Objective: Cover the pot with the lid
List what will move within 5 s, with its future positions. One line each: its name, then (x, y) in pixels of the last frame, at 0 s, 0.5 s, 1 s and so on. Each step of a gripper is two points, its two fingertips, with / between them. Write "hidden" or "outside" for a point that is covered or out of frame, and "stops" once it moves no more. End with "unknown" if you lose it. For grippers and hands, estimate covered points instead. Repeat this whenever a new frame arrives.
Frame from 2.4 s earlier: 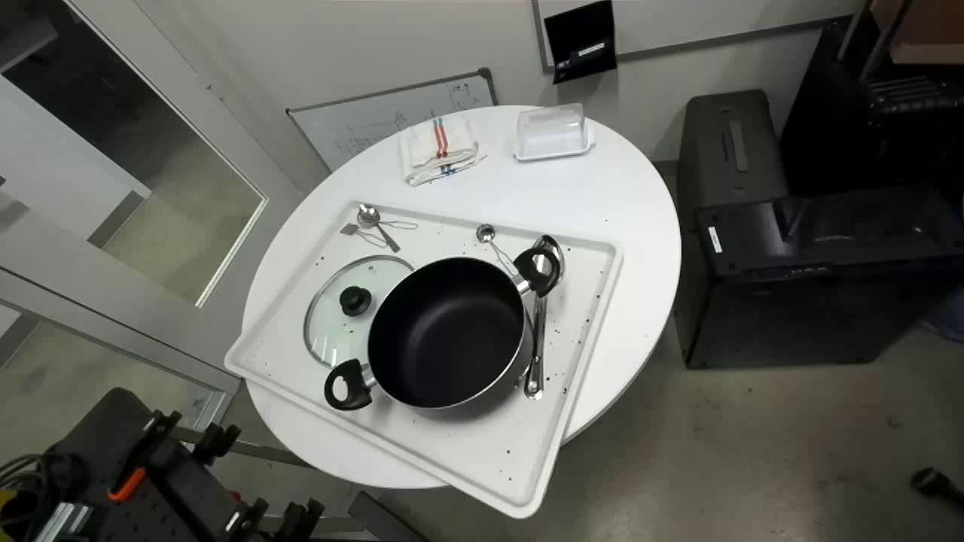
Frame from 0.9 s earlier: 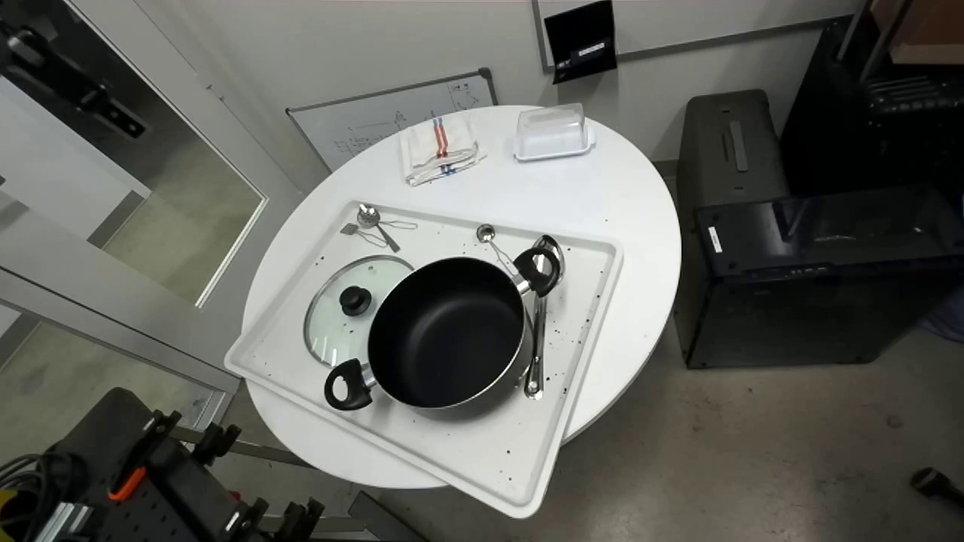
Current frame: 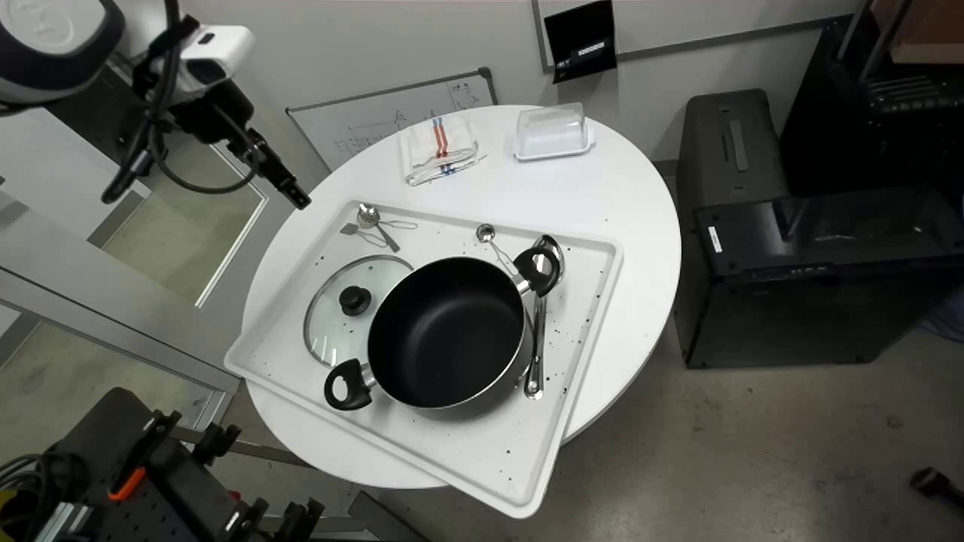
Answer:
glass lid with black knob: (361, 312) (361, 312) (361, 312) (361, 312) (361, 312) (361, 312) (361, 312) (357, 310) (347, 306) (336, 302) (329, 293)
gripper: (308, 205)/(286, 185) (340, 244)/(318, 224) (346, 279)/(325, 260) (355, 293)/(337, 273) (361, 301)/(344, 280) (361, 303)/(345, 282) (361, 308)/(345, 286) (360, 310)/(349, 295) (359, 307)/(350, 296) (338, 300)/(327, 289) (304, 280)/(293, 269)

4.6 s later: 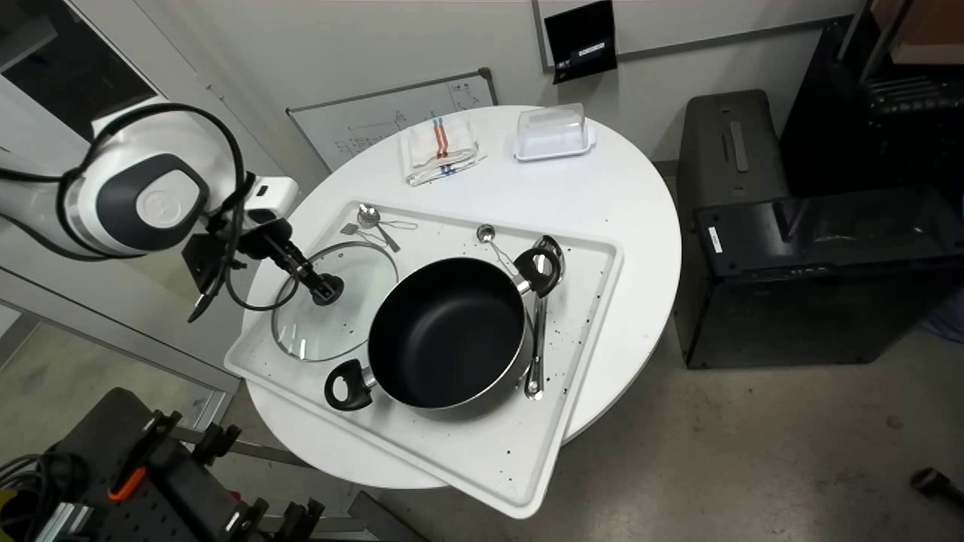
glass lid with black knob: (334, 301) (327, 291) (325, 284) (358, 294) (388, 306) (417, 317) (440, 327) stops
gripper: (331, 296)/(320, 285) (301, 278)/(290, 266) (318, 278)/(310, 263) (347, 291)/(343, 271) (374, 302)/(376, 278) (404, 316)/(409, 290) (425, 326)/(432, 300) stops

